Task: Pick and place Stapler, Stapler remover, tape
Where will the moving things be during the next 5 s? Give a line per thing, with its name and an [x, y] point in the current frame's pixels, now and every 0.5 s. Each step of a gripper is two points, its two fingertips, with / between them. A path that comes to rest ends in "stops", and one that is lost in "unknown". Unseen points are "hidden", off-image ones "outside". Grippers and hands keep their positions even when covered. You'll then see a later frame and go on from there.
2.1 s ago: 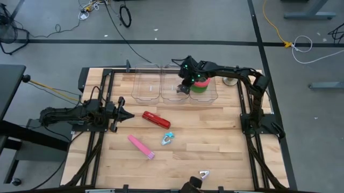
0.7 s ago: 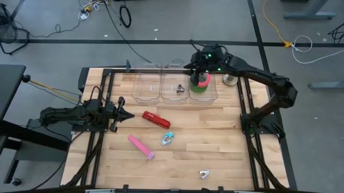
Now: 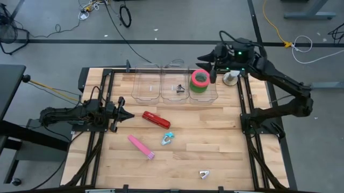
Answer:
robot's right gripper: [196, 64]/[197, 59] [205, 62]/[207, 56] [206, 61]/[207, 60] [206, 63]/[206, 63] [203, 69]/[203, 69] [201, 80]/[201, 80] [206, 108]/[206, 108] [223, 137]/[223, 137] [241, 161]/[241, 161] [229, 166]/[229, 166] [217, 172]/[217, 172]

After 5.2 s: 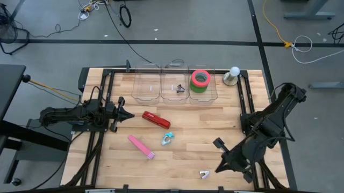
robot's right gripper: [217, 173]/[217, 173] [224, 170]/[224, 170] [220, 166]/[220, 166] [216, 168]/[216, 168] [214, 172]/[214, 172] [212, 177]/[212, 177] [209, 178]/[209, 178] [206, 179]/[206, 179] [205, 181]/[204, 178] stops

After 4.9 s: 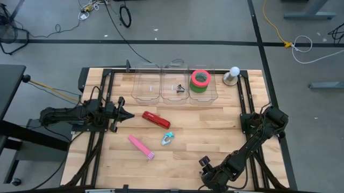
purple staple remover: [204, 174] [204, 174] [204, 174] [204, 174] [204, 175] [203, 174] [200, 169] [192, 154] [183, 131] [179, 106] [176, 80]
robot's right gripper: [206, 181]/[203, 176] [207, 180]/[204, 175] [206, 180]/[204, 176] [206, 179]/[205, 176] [206, 179]/[205, 178] [205, 179]/[205, 178] [200, 173]/[200, 173] [193, 157]/[193, 157] [183, 131]/[183, 131] [177, 94]/[177, 94] [176, 81]/[176, 81]

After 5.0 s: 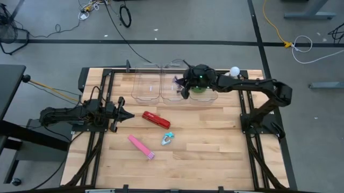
purple staple remover: [176, 80] [170, 86] [169, 87] [171, 89] [175, 91] stops
robot's right gripper: [176, 81]/[176, 81] [169, 88]/[169, 88] [169, 88]/[169, 88] [171, 89]/[171, 89] [175, 92]/[175, 92] [175, 91]/[176, 89] [172, 90]/[175, 86] [171, 85]/[173, 80] [169, 104]/[170, 98] [169, 114]/[169, 108] [170, 112]/[170, 111]

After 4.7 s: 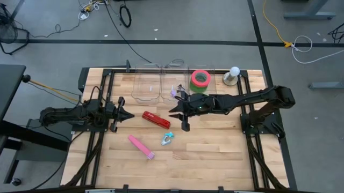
robot's right gripper: [169, 115]/[169, 111] [170, 111]/[170, 111] [174, 110]/[174, 110] [189, 116]/[189, 115] [203, 116]/[203, 116] [208, 118]/[208, 118] [210, 117]/[210, 117] [212, 117]/[212, 117] [214, 116]/[214, 116] stops

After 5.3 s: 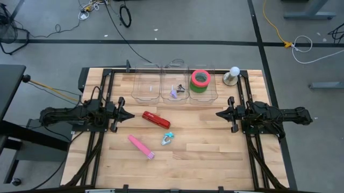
robot's left gripper: [134, 116]/[134, 116] [134, 116]/[134, 116] [134, 116]/[134, 116] [134, 116]/[134, 116] [134, 116]/[134, 116] [134, 116]/[134, 116] [134, 116]/[134, 116] [129, 114]/[129, 114] [117, 100]/[117, 100] [113, 87]/[113, 87] [112, 79]/[112, 79]

